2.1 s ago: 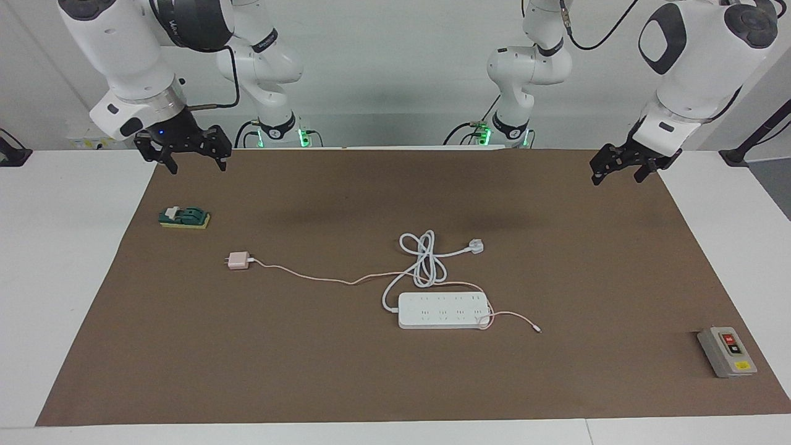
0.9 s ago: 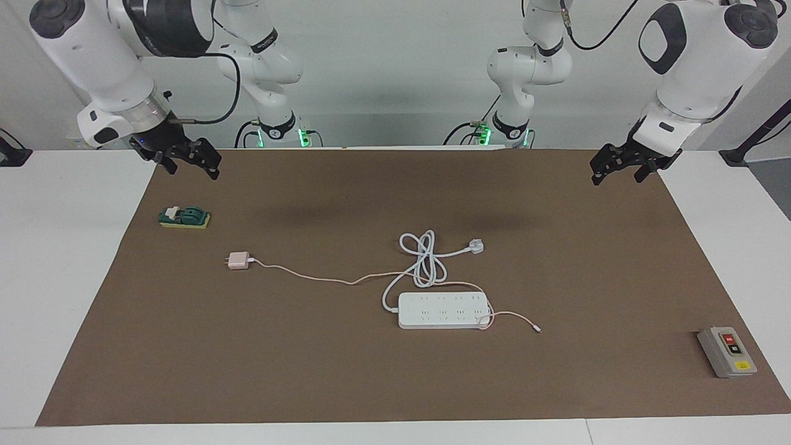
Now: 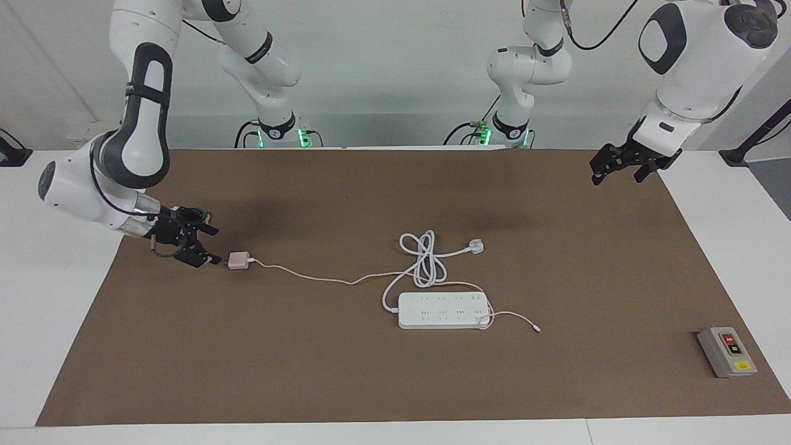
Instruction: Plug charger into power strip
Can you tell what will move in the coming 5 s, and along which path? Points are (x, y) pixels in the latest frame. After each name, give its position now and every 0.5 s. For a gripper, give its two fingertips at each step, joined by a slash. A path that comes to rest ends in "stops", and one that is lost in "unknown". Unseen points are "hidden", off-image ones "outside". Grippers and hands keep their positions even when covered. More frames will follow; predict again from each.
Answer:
pink charger with cable: (239, 260) (239, 260) (239, 260) (239, 260) (240, 260) (277, 251) (357, 232) (440, 218) (457, 215) stops
robot's left gripper: (598, 181)/(637, 178) (598, 181)/(637, 178) (598, 181)/(637, 178) (598, 181)/(637, 178) (598, 181)/(637, 178) (598, 181)/(637, 178) (598, 181)/(637, 178) (594, 184)/(631, 183) (596, 194)/(618, 202) (564, 210)/(568, 226) (527, 209)/(521, 231)
robot's right gripper: (216, 236)/(219, 262) (230, 251)/(230, 278) (236, 249)/(236, 277) (243, 253)/(243, 272) (243, 256)/(243, 270) (264, 252)/(265, 268) (360, 229)/(362, 246) (446, 213)/(450, 228) (455, 210)/(459, 226) stops

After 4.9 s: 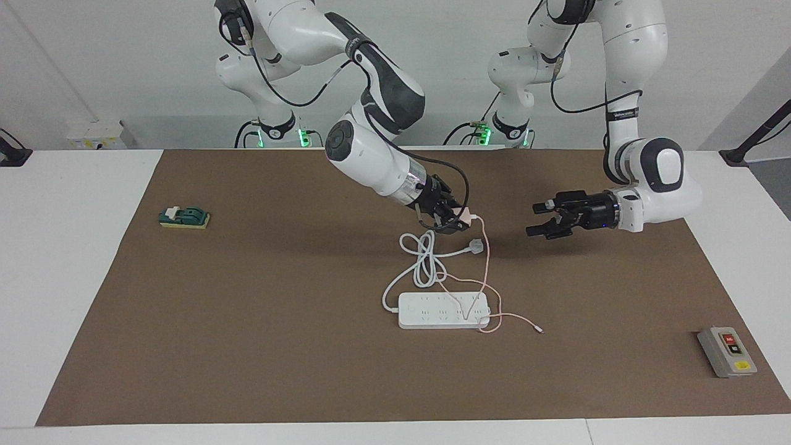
pink charger with cable: (462, 216) (463, 217) (463, 218) (463, 219) (465, 220) (465, 220) (466, 220) (475, 221) (510, 235) (576, 272) (621, 309)
robot's left gripper: (534, 210)/(527, 231) (498, 205)/(492, 227) (480, 204)/(473, 226) (470, 204)/(464, 226) (462, 206)/(457, 228) (456, 212)/(453, 223) (457, 213)/(455, 220) (460, 212)/(458, 219) (506, 219)/(507, 226) (562, 266)/(572, 273) (639, 314)/(653, 322)
robot's right gripper: (460, 212)/(464, 228) (461, 213)/(465, 229) (461, 213)/(464, 229) (460, 214)/(464, 230) (460, 214)/(464, 230) (460, 214)/(464, 230) (461, 214)/(465, 230) (457, 209)/(462, 236) (440, 214)/(442, 249) (379, 218)/(377, 255) (301, 209)/(317, 235)

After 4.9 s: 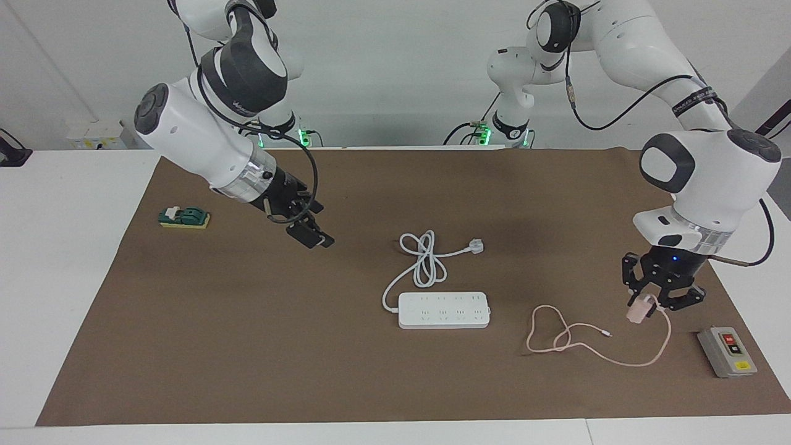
pink charger with cable: (639, 309) (568, 309) (506, 306) (485, 297) (478, 294) (477, 293) (481, 294) (480, 294) (478, 294) (476, 291) (473, 288)
robot's left gripper: (632, 303)/(646, 311) (555, 315)/(565, 325) (505, 301)/(513, 310) (484, 294)/(491, 303) (476, 290)/(483, 299) (478, 289)/(484, 298) (484, 290)/(490, 299) (482, 292)/(488, 301) (481, 291)/(486, 300) (480, 288)/(485, 297) (475, 284)/(480, 293)
robot's right gripper: (320, 211)/(330, 242) (239, 202)/(276, 209) (197, 177)/(242, 172) (195, 171)/(239, 168) (188, 174)/(233, 171) (187, 172)/(233, 170) (190, 172)/(235, 169) (192, 172)/(237, 169) stops

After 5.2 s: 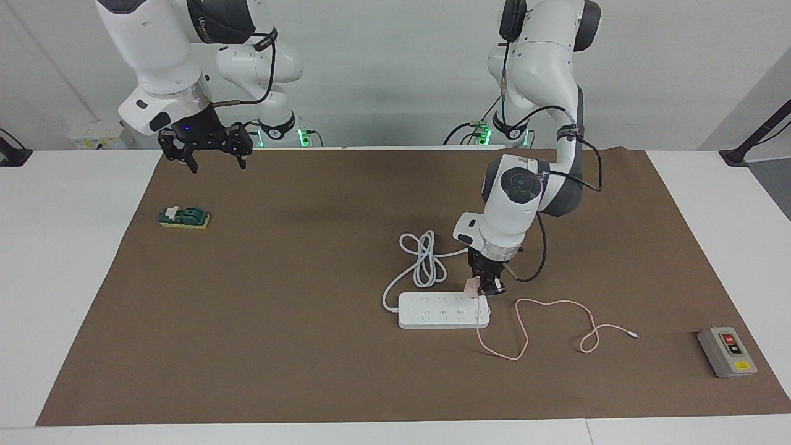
pink charger with cable: (472, 287) (478, 290) (477, 292) (477, 291) (476, 290) (475, 290) (472, 289) (483, 296) (483, 299) (480, 297) (478, 294)
robot's left gripper: (476, 284)/(481, 293) (482, 287)/(487, 296) (480, 289)/(486, 298) (480, 288)/(485, 297) (479, 287)/(484, 296) (479, 287)/(484, 296) (474, 285)/(479, 294) (489, 294)/(494, 304) (485, 296)/(490, 305) (483, 295)/(488, 304) (481, 289)/(485, 299)

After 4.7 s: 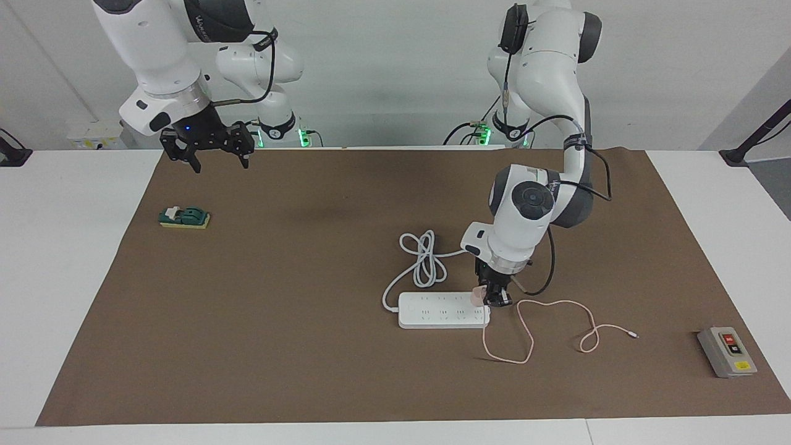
robot's left gripper: (482, 292)/(486, 302) (480, 289)/(485, 298) (480, 288)/(484, 297) (480, 288)/(483, 298) (480, 290)/(483, 300) (480, 291)/(483, 301) (480, 291)/(483, 301) (478, 293)/(481, 304) (480, 289)/(487, 311) (500, 269)/(514, 303) (549, 225)/(574, 258)

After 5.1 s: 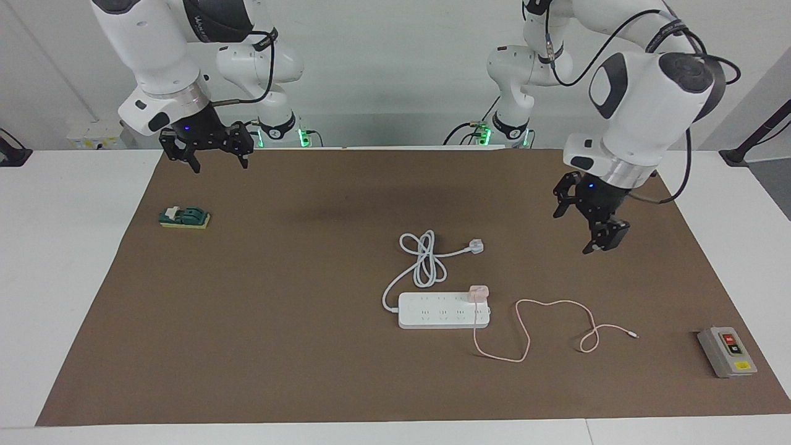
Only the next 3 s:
robot's left gripper: (559, 218)/(587, 250) (582, 191)/(627, 207) (616, 183)/(659, 185) (615, 179)/(654, 177) (620, 174)/(657, 170) (626, 159)/(663, 154) (615, 173)/(652, 169)

